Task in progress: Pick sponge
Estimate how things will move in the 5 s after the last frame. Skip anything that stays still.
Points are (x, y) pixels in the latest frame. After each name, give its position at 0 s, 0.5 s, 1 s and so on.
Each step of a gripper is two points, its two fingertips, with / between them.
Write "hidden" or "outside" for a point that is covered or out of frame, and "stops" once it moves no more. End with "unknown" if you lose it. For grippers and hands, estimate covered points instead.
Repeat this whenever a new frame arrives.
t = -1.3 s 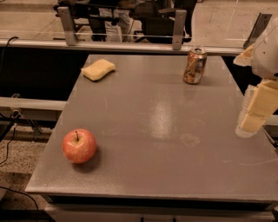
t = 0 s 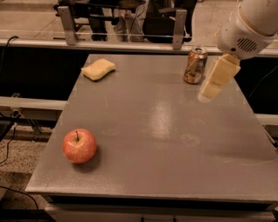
robot gripper: (203, 99)/(208, 78) (178, 87)/(183, 69) (154, 79)/(159, 63) (139, 79)/(143, 64) (123, 79)/(128, 65) (110, 79)/(115, 66) (102, 80)/(107, 66) (94, 80)/(100, 67) (89, 82)/(96, 68) (90, 82)/(96, 68) (93, 82)/(97, 67)

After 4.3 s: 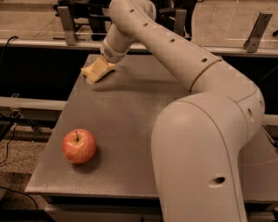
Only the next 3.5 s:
yellow sponge: (98, 70) (98, 70) (99, 69) (101, 67) (103, 66) (106, 67) (108, 68) (110, 68)
robot gripper: (89, 82)/(96, 68) (92, 82)/(97, 67) (96, 79)/(99, 67) (101, 76)/(102, 66) (106, 73)/(105, 65) (108, 66)/(108, 59) (111, 58)/(111, 53) (113, 53)/(113, 49)

